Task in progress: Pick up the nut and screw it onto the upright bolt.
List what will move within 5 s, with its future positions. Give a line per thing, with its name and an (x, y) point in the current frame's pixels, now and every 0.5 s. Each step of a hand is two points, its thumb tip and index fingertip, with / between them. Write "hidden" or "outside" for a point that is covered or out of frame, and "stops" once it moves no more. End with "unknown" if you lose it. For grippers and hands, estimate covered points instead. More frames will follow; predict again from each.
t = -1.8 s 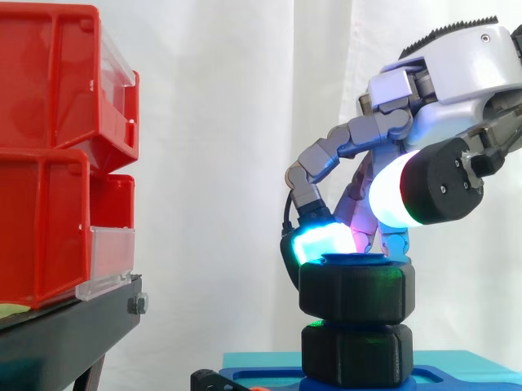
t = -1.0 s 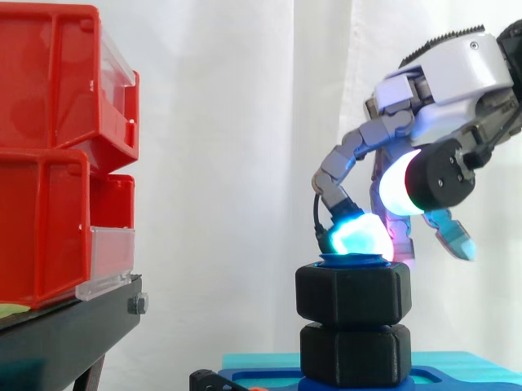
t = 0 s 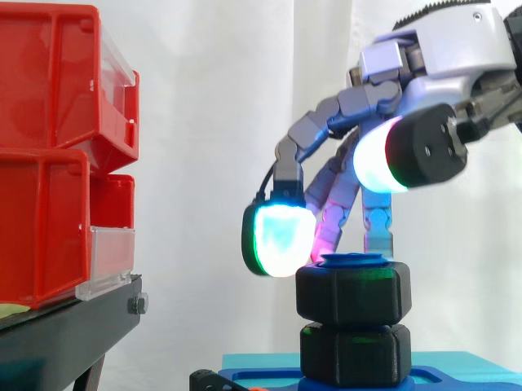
five-fingered robot hand: (358, 165)/(294, 268) (364, 186)/(306, 280) (370, 202)/(330, 284) (376, 196)/(385, 258) (376, 167)/(363, 241) (355, 158)/(286, 244) (357, 181)/(251, 263) (375, 210)/(256, 292) (390, 228)/(283, 310) (389, 217)/(324, 295) (390, 195)/(386, 258)

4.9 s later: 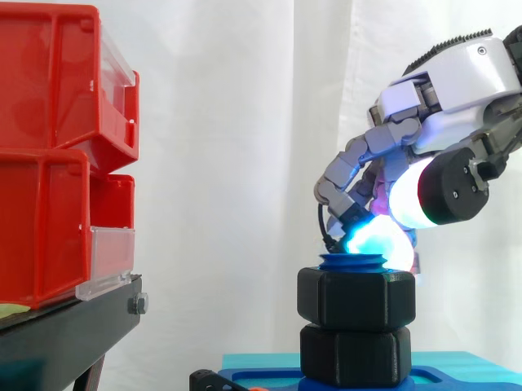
five-fingered robot hand: (393, 203)/(398, 262) (377, 163)/(338, 243) (361, 147)/(286, 240) (355, 167)/(275, 256) (365, 184)/(304, 268) (376, 201)/(333, 280) (374, 195)/(336, 279) (370, 182)/(333, 275) (361, 167)/(307, 262) (359, 174)/(266, 266) (369, 177)/(255, 270)

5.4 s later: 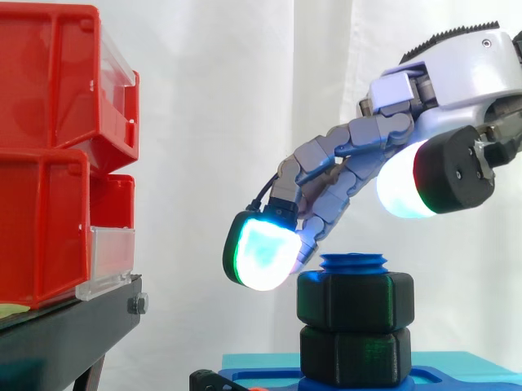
five-fingered robot hand: (381, 187)/(264, 283) (388, 200)/(321, 298) (389, 204)/(364, 287) (393, 200)/(398, 273) (391, 166)/(350, 261) (376, 84)/(293, 219) (356, 103)/(265, 247) (357, 165)/(262, 298) (375, 203)/(280, 321) (378, 214)/(312, 320) (373, 208)/(319, 309)

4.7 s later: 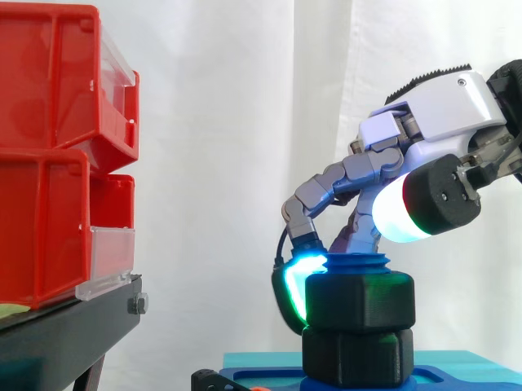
five-fingered robot hand: (378, 219)/(329, 319) (369, 200)/(312, 302) (361, 180)/(296, 285) (363, 174)/(293, 283) (373, 177)/(299, 291) (382, 192)/(314, 298) (394, 198)/(330, 296) (407, 199)/(348, 289) (420, 200)/(366, 281) (466, 177)/(385, 260) (511, 155)/(405, 239)

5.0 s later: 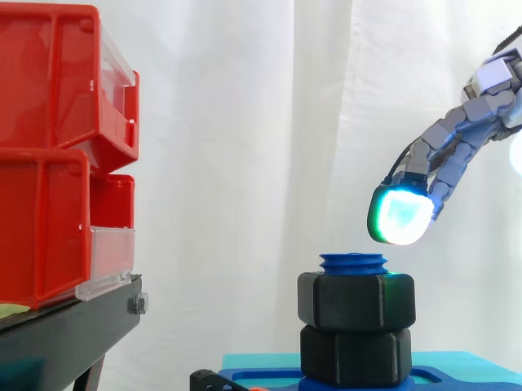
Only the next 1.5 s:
five-fingered robot hand: (511, 155)/(405, 239) (511, 149)/(410, 239) (511, 149)/(423, 243) (511, 151)/(423, 244)

